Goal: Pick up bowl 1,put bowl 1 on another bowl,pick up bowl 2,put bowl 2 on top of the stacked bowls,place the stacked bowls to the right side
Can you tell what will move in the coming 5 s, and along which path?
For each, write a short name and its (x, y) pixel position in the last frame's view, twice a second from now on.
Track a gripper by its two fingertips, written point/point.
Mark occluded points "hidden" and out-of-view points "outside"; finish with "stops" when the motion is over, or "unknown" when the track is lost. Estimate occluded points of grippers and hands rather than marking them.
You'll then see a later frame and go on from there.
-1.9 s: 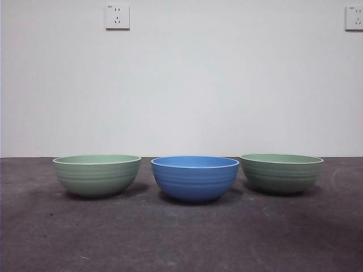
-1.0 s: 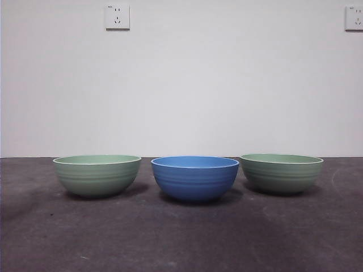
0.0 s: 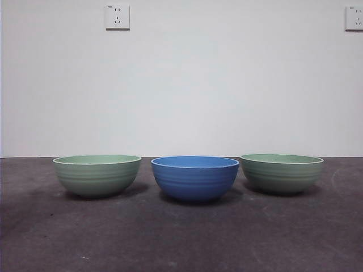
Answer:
green bowl: (282, 173) (282, 173) (282, 173) (282, 173) (282, 173) (282, 166) (254, 128) (209, 123) (193, 164) stops
right gripper: outside outside (331, 44)/(362, 64) (307, 111)/(354, 130) (302, 153)/(334, 164) (309, 159)/(323, 162) (286, 124)/(293, 124) (241, 118)/(248, 117) (221, 150)/(235, 151) (234, 79)/(260, 88) (263, 1)/(290, 15)

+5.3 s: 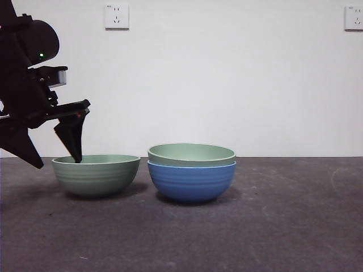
green bowl: (192, 165) (192, 165) (192, 165) (192, 165) (192, 165) (192, 165) (192, 165) (194, 164) (215, 150) (261, 142) (284, 156)
green bowl: (97, 176) (98, 173) (145, 113) (185, 129) (192, 155) (192, 155) (192, 155) (194, 153) (216, 139) (261, 132) (284, 147)
blue bowl: (192, 179) (192, 179) (192, 179) (192, 179) (192, 179) (192, 179) (192, 179) (193, 179) (214, 165) (260, 157) (284, 171)
left gripper: (78, 163)/(41, 167) (66, 166)/(60, 164) (113, 106)/(107, 105) (152, 123)/(147, 122) (164, 130)/(146, 132) outside outside outside outside outside outside
right gripper: outside outside outside outside outside (218, 82)/(267, 103) (216, 119)/(256, 141) (217, 157)/(244, 175) (242, 146)/(258, 155) (286, 138)/(302, 146) (306, 151)/(326, 161)

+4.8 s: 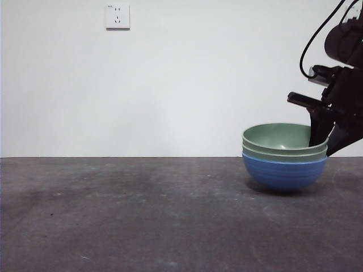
green bowl: (285, 144) (284, 150) stops
right gripper: (309, 150)/(326, 156) (303, 152)/(325, 168) (313, 109)/(342, 122) (360, 38)/(362, 50) outside outside outside outside outside outside outside

